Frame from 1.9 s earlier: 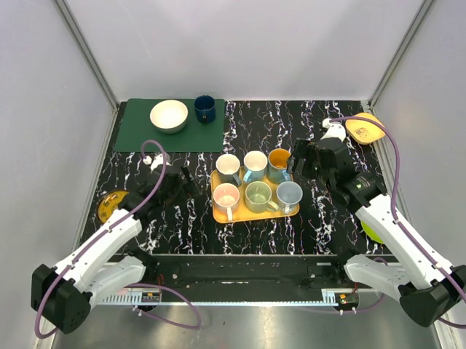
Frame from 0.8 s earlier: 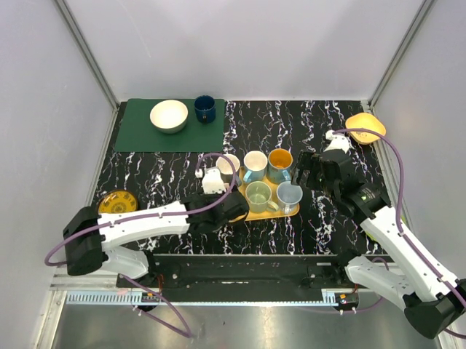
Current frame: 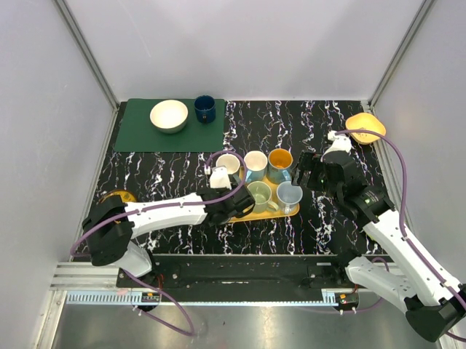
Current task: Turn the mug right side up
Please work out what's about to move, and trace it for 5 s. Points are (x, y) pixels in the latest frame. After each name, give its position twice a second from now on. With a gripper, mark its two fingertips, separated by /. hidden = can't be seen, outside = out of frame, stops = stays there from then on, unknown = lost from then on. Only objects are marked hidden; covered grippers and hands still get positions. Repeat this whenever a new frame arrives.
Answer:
pink mug: hidden hidden (225, 194) (219, 185) (227, 165) (241, 148) (245, 143) (243, 139) (239, 142) (243, 139) (300, 107)
robot's left gripper: (219, 209)/(234, 205) (224, 208)/(233, 206) (228, 207)/(230, 206) (217, 201)/(219, 201) (222, 184)/(223, 184) (233, 162)/(233, 162) (241, 165)/(241, 165) (241, 161)/(241, 161) (242, 161)/(241, 161) (224, 172)/(223, 173) (194, 182)/(201, 177)
robot's right gripper: (292, 172)/(318, 175) (292, 173)/(317, 176) (292, 174)/(317, 177) (285, 176)/(310, 178) (267, 172)/(279, 169) (256, 174)/(256, 171) (246, 167)/(246, 166) (242, 163)/(242, 163) (240, 163)/(240, 163) (241, 165)/(241, 165) (295, 94)/(298, 95)

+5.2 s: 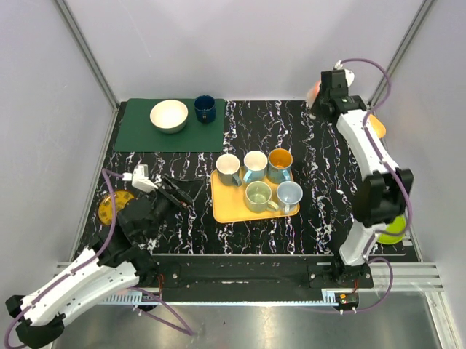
pink mug: (320, 96) (324, 114) (322, 123) stops
robot's left gripper: (191, 188)/(203, 181) (183, 190)/(197, 183) (187, 193)/(203, 185) (192, 194)/(207, 187) (191, 195)/(208, 188) (199, 194)/(219, 190) (217, 182)/(236, 177) (227, 173)/(242, 167) (226, 177)/(238, 170) (224, 180)/(233, 175) (219, 183)/(230, 177)
robot's right gripper: (315, 111)/(317, 112) (322, 121)/(324, 122) (318, 133)/(321, 134) (317, 136)/(319, 137) (314, 123)/(330, 130) (289, 142)/(307, 147) (294, 173)/(312, 178) (294, 173)/(312, 176) (294, 170)/(313, 172) stops

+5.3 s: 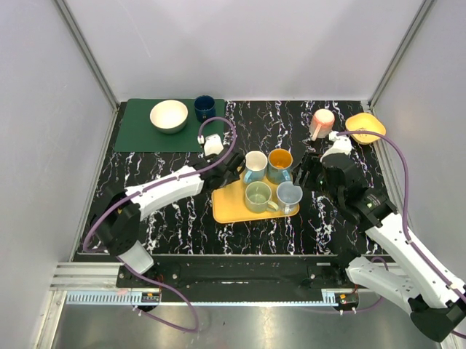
dark grey mug: hidden (226, 167) (226, 167) (225, 167) (236, 153) (250, 136) (256, 132) (257, 133) (258, 134) (256, 133) (253, 132)
robot's left gripper: (218, 179)/(232, 174) (218, 178)/(229, 176) (221, 177)/(228, 176) (224, 178)/(226, 178) (219, 164)/(220, 164) (240, 151)/(241, 151) (243, 149)/(243, 149) (247, 157)/(247, 157) (246, 156)/(246, 156) (244, 155)/(243, 156) (242, 154)/(242, 154)
robot's right gripper: (293, 170)/(311, 173) (292, 171)/(311, 174) (292, 172)/(310, 174) (292, 173)/(311, 175) (283, 170)/(299, 171) (267, 175)/(272, 169) (253, 173)/(255, 168) (247, 161)/(249, 157) (246, 157)/(248, 153) stops

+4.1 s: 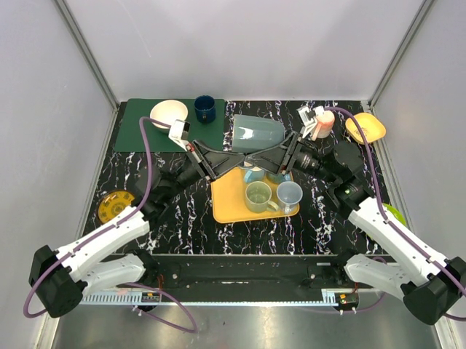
dark grey mug: (258, 135) (256, 133) (253, 131) (250, 129) (256, 130) (290, 106) (307, 120) (300, 122) stops
robot's left gripper: (246, 156)/(246, 156) (243, 155)/(243, 155) (243, 154)/(242, 154) (241, 149)/(240, 149) (235, 156)/(234, 156) (213, 164)/(218, 160) (207, 180)/(215, 174) (207, 183)/(217, 178) (208, 186)/(219, 180) (206, 186)/(219, 182) (217, 169)/(234, 171)
robot's right gripper: (246, 156)/(247, 153) (248, 157)/(249, 155) (248, 155)/(249, 154) (243, 152)/(243, 152) (248, 158)/(248, 158) (289, 118)/(293, 119) (305, 128)/(308, 129) (298, 129)/(301, 130) (298, 135)/(301, 135) (293, 128)/(306, 131) (311, 98)/(326, 106)

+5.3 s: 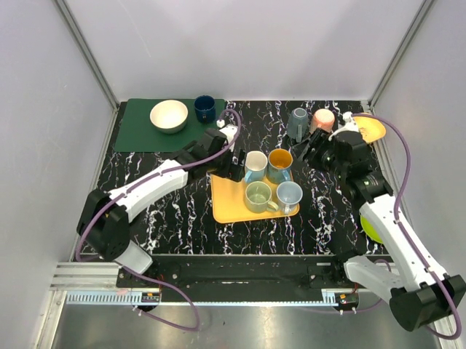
light blue faceted mug: (255, 166) (255, 166) (255, 166) (256, 165) (257, 151) (259, 137) (260, 124) (262, 121) stops
robot's left gripper: (223, 167)/(244, 174) (236, 167)/(253, 177) (242, 168)/(252, 174) (247, 173)/(248, 174) (240, 165)/(242, 166) (231, 134)/(233, 134) (248, 140)/(249, 140) (254, 142)/(254, 142) (256, 139)/(256, 139) (255, 137)/(255, 137) (253, 141)/(253, 141)
robot's right gripper: (293, 148)/(307, 154) (296, 151)/(310, 157) (297, 154)/(311, 159) (298, 154)/(312, 159) (296, 154)/(309, 159) (278, 153)/(287, 154) (268, 156)/(268, 156) (257, 149)/(256, 149) (254, 143)/(254, 143) stops

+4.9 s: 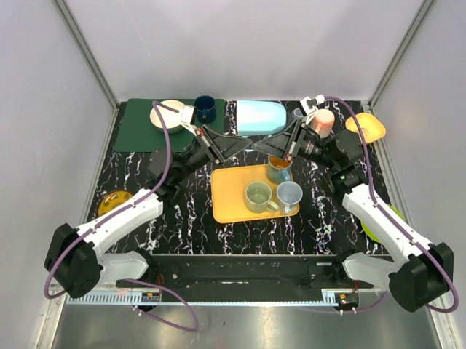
light blue faceted mug: (261, 119) (261, 120) (260, 123) (265, 112) (268, 87) (266, 104) (266, 121) (267, 126) stops
robot's left gripper: (253, 141)/(253, 141) (254, 142)/(254, 142) (254, 145)/(252, 146) (238, 154)/(240, 154) (221, 168)/(232, 164) (204, 180)/(217, 175) (203, 187)/(217, 182) (203, 188)/(218, 183) (199, 190)/(216, 183) (205, 196)/(226, 192) (204, 204)/(225, 198)
robot's right gripper: (253, 144)/(252, 144) (254, 141)/(254, 141) (254, 143)/(254, 143) (260, 134)/(261, 134) (266, 97)/(268, 98) (267, 117)/(270, 118) (267, 131)/(270, 131) (269, 138)/(272, 138) (263, 131)/(275, 131) (294, 122)/(308, 124) (275, 205)/(290, 205)

